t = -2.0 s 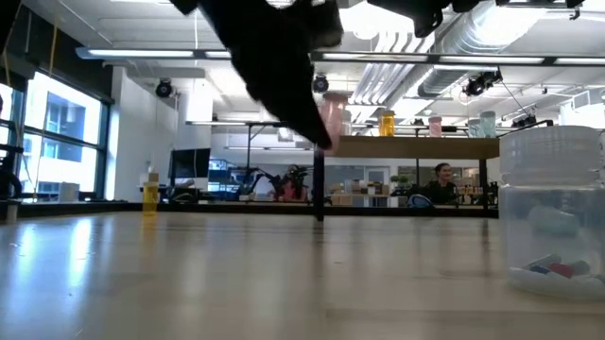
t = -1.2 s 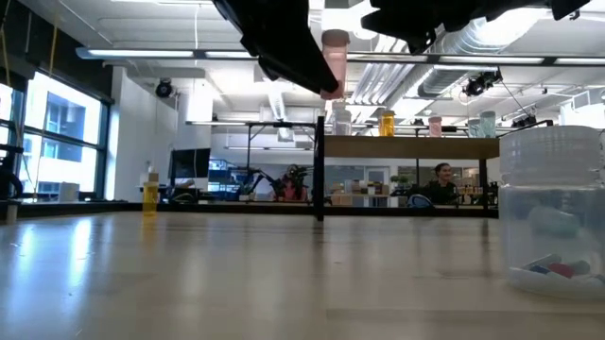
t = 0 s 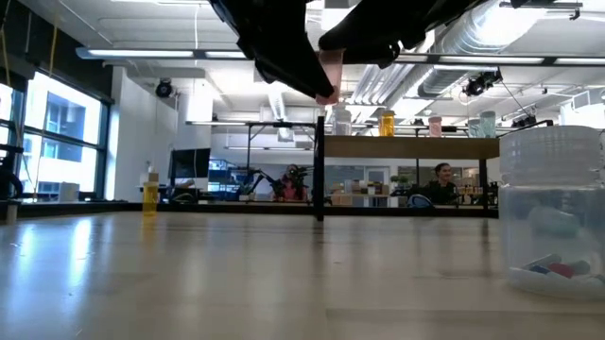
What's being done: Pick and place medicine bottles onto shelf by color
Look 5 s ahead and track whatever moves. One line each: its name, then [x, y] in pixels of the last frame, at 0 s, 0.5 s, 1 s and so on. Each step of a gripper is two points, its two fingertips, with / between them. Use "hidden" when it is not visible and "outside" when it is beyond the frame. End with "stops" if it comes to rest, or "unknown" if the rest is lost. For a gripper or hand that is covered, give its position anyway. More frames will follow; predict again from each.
pink medicine bottle: [330, 71] [328, 73] [340, 73] [357, 72] [377, 74] [412, 83] [447, 93] [449, 113] [445, 120] stops
robot's left gripper: [330, 99]/[330, 96] [326, 103]/[327, 99] [326, 103]/[328, 99] [327, 108]/[331, 101] [304, 116]/[305, 110] [308, 128]/[310, 125] [321, 119]/[325, 115] stops
robot's right gripper: [322, 46]/[320, 60] [322, 51]/[321, 60] [322, 52]/[321, 60] [327, 62]/[326, 69] [372, 44]/[374, 49] [426, 26]/[431, 29] [448, 77]/[455, 79] [441, 105]/[449, 106] [436, 115]/[443, 116] [434, 119]/[441, 119] [434, 121]/[443, 121]

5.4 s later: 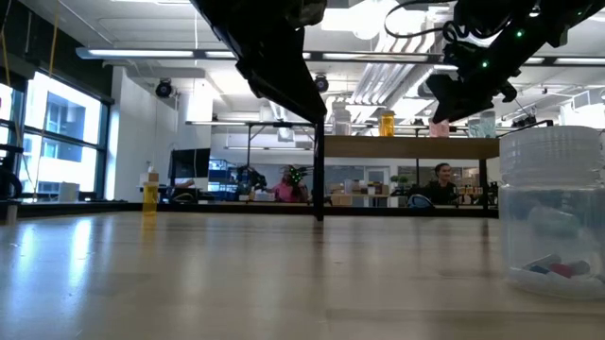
robot's left gripper: [319, 121]/[323, 116] [307, 129]/[311, 126] [274, 99]/[276, 95] [208, 73]/[213, 72] [188, 97]/[195, 99] [163, 164]/[176, 166] [150, 185]/[167, 186] [149, 184]/[167, 184] [162, 182]/[179, 182] [160, 144]/[176, 147] [143, 160]/[162, 161]
robot's right gripper: [433, 122]/[446, 121] [435, 106]/[447, 108] [431, 74]/[440, 81] [420, 55]/[424, 66] [420, 26]/[419, 42] stops

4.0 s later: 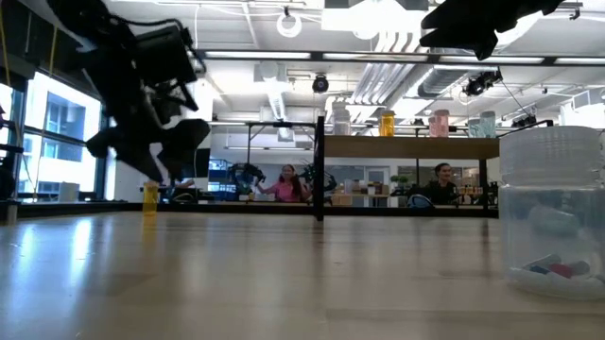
yellow medicine bottle: [150, 198] [150, 198] [150, 198] [150, 198] [150, 198] [150, 198] [152, 197] [161, 193] [170, 188] [224, 155] [270, 92]
robot's left gripper: [162, 182]/[179, 182] [160, 144]/[176, 147] [143, 160]/[162, 161] [148, 170]/[167, 171] [145, 177]/[163, 179] [141, 188]/[159, 193] [143, 191]/[160, 196] [147, 192]/[156, 196] [163, 185]/[171, 187] [217, 162]/[225, 159] [268, 92]/[274, 85]
robot's right gripper: [422, 26]/[420, 43] [422, 28]/[421, 44] [422, 28]/[421, 44] [422, 28]/[421, 44] [422, 28]/[421, 44] [422, 28]/[421, 44] [422, 27]/[421, 44] [422, 28]/[421, 44] [427, 20]/[422, 39] [429, 32]/[420, 51] [390, 14]/[380, 32]

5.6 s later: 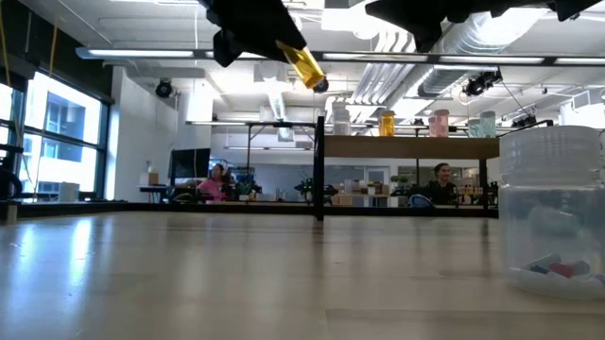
yellow medicine bottle: [300, 61] [307, 67] [313, 73] [319, 70] [319, 70] [328, 62] [340, 51] [368, 16] [365, 5] [361, 0] hidden
robot's left gripper: [295, 62]/[300, 52] [309, 83]/[314, 74] [311, 72]/[315, 63] [318, 63]/[322, 54] [318, 64]/[322, 54] [317, 66]/[324, 51] [314, 56]/[321, 39] [318, 57]/[326, 44] [341, 38]/[344, 20] outside outside
robot's right gripper: outside/[366, 9] [358, 37]/[353, 54] [328, 71]/[322, 83] [321, 79]/[317, 90] [318, 82]/[317, 87] [319, 84]/[317, 89] [338, 70]/[337, 74] [368, 33]/[368, 36] [364, 25]/[364, 29] outside/[352, 6] outside

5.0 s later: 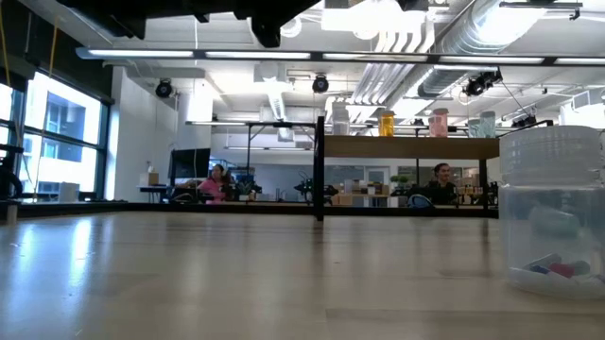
yellow medicine bottle: hidden [338, 0] [338, 0] [330, 28] [321, 62] [320, 76] [322, 59] [324, 52] stops
robot's left gripper: outside outside outside outside [328, 59]/[330, 54] [325, 80]/[326, 77] [327, 63]/[328, 60] [333, 51]/[335, 46] [330, 56]/[333, 52] stops
robot's right gripper: outside outside outside outside/[331, 4] [345, 27]/[346, 36] [344, 23]/[344, 31] outside/[335, 13] outside/[329, 11] [316, 25]/[318, 37] stops

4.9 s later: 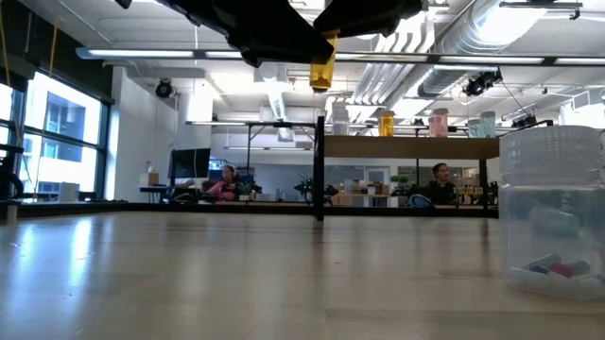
yellow medicine bottle: [323, 54] [325, 56] [346, 32] [362, 60] [378, 89] [393, 117] stops
robot's left gripper: [330, 57]/[333, 52] [329, 59]/[333, 52] [312, 46]/[319, 37] [310, 36]/[316, 26] stops
robot's right gripper: [318, 29]/[319, 36] [319, 31]/[320, 37] [340, 10]/[341, 16] outside [393, 69]/[399, 73] [385, 105]/[391, 107] [385, 110]/[392, 112] [384, 109]/[390, 112] [383, 109]/[392, 113] [392, 78]/[399, 86] [439, 84]/[441, 96]

